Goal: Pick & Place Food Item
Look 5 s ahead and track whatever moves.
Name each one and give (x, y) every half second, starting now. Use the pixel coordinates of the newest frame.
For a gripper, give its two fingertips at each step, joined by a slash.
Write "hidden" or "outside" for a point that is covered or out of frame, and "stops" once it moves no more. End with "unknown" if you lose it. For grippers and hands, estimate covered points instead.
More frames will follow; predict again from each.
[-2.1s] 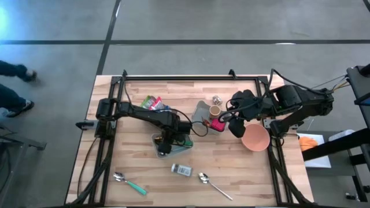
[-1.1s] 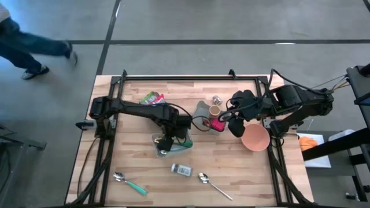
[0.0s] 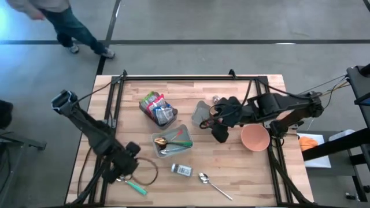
spoon with teal handle: (129, 183) (129, 183) (129, 183) (130, 184) (131, 184) (138, 176) (154, 151) (165, 131) (168, 132) (171, 133) (172, 136)
robot's left gripper: (131, 164)/(125, 172) (126, 177)/(120, 185) (128, 178)/(122, 186) (130, 176)/(125, 184) (129, 179)/(129, 180) (133, 182)/(133, 183) (148, 148)/(148, 148) (162, 129)/(162, 130) (164, 132)/(164, 132) (165, 130)/(165, 130) (166, 138)/(166, 138)
robot's right gripper: (209, 125)/(214, 117) (204, 127)/(209, 120) (204, 128)/(208, 121) (204, 131)/(209, 123) (204, 130)/(208, 123) (204, 130)/(208, 123) (204, 131)/(209, 124) (202, 129)/(206, 123) (201, 117)/(206, 110) (201, 118)/(206, 111) (199, 123)/(204, 116)

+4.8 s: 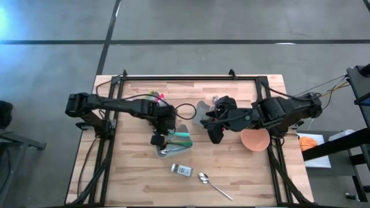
spoon with teal handle: (172, 134) (171, 139) (170, 142) stops
robot's left gripper: (167, 134)/(167, 134) (167, 141)/(167, 141) (164, 142)/(164, 142) (164, 142)/(163, 143) (164, 142)/(163, 143) (164, 140)/(163, 145) (169, 140)/(168, 148) (168, 153)/(164, 161) (173, 159)/(168, 168) (175, 162)/(169, 175) (178, 161)/(172, 175)
robot's right gripper: (201, 122)/(206, 115) (199, 123)/(204, 116) (199, 123)/(204, 117) (198, 122)/(203, 116) (198, 123)/(203, 116) (198, 123)/(203, 117) (198, 125)/(202, 118) (198, 126)/(202, 119) (198, 126)/(202, 119) (198, 130)/(203, 123) (202, 139)/(206, 130)

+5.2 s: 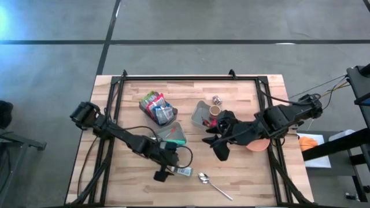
spice bottle with white cap: (182, 170) (182, 170) (182, 170) (182, 170) (185, 171) (187, 171) (189, 166) (191, 153) (193, 142) stops
robot's left gripper: (178, 161)/(174, 175) (183, 163)/(180, 178) (185, 165)/(181, 179) (183, 168)/(180, 175) (181, 173)/(179, 180) (186, 179)/(183, 186) (190, 161)/(187, 166) (191, 149)/(187, 152) (192, 140)/(191, 142) (194, 139)/(192, 140) (195, 139)/(192, 140)
robot's right gripper: (203, 140)/(206, 132) (204, 145)/(208, 137) (208, 152)/(211, 143) (210, 156)/(213, 147) (215, 166)/(216, 155) (220, 170)/(219, 158) (213, 162)/(213, 150) (210, 159)/(210, 142) (208, 159)/(206, 139) (203, 147)/(202, 126) (197, 153)/(196, 134)

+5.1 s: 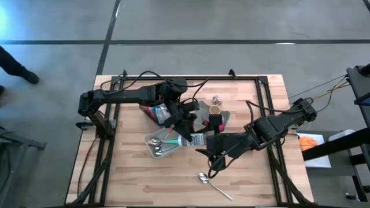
spice bottle with white cap: (193, 140) (194, 137) (195, 134) (197, 127) (197, 102) (193, 87) (190, 80) (189, 80) (188, 82) (185, 88) (177, 91)
robot's left gripper: (195, 139)/(191, 141) (193, 140)/(189, 142) (193, 139)/(186, 141) (186, 104)/(176, 114) (187, 79)/(179, 86) (188, 77)/(182, 83) (197, 78)/(191, 80) (197, 78)/(191, 80) (194, 76)/(190, 82) (190, 86)/(185, 93) (180, 88)/(175, 95)
robot's right gripper: (197, 151)/(196, 135) (197, 150)/(196, 139) (197, 153)/(196, 142) (200, 134)/(203, 122) (202, 106)/(208, 94) (195, 92)/(204, 82) (188, 84)/(197, 75) (189, 88)/(197, 78) (186, 90)/(195, 81) (184, 95)/(197, 81) (183, 98)/(198, 83)

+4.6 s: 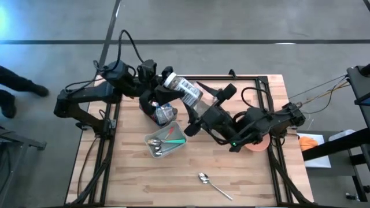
spice bottle with white cap: (184, 90) (175, 91) (160, 88) (166, 95) (168, 98) (169, 98) (171, 101) (169, 101) (167, 111) (166, 114) (171, 120)
robot's left gripper: (188, 88)/(183, 96) (180, 88)/(176, 95) (166, 84)/(161, 91) (169, 96)/(165, 102) (173, 95)/(169, 102) (172, 97)/(169, 103) (177, 101)/(172, 107) (176, 94)/(171, 100) (170, 109)/(167, 116) (168, 109)/(167, 117) (174, 118)/(173, 126)
robot's right gripper: (185, 96)/(199, 81) (183, 99)/(197, 83) (188, 107)/(201, 92) (190, 103)/(193, 99) (183, 110)/(183, 110) (188, 107)/(188, 107) (181, 109)/(181, 109) (175, 116)/(175, 116) (186, 115)/(186, 115) (183, 126)/(186, 113) (183, 126)/(187, 112)

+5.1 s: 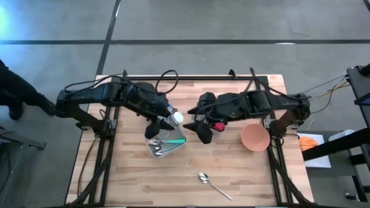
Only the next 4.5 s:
spice bottle with white cap: (172, 121) (177, 121) (178, 121) (178, 121) (178, 121) (177, 121) (199, 107) (209, 97) hidden hidden
robot's left gripper: (174, 119)/(174, 127) (179, 121)/(178, 130) (182, 121)/(180, 130) (181, 122)/(179, 130) (181, 122)/(179, 131) (181, 117)/(177, 133) (166, 108)/(165, 122) (152, 98)/(153, 111) stops
robot's right gripper: (184, 126)/(188, 113) (181, 127)/(185, 115) (178, 128)/(182, 116) (177, 126)/(179, 119) (178, 127)/(180, 119) (182, 122)/(185, 115) (195, 109)/(200, 103) (204, 97)/(209, 92) (203, 105)/(209, 101) (201, 108)/(205, 103)

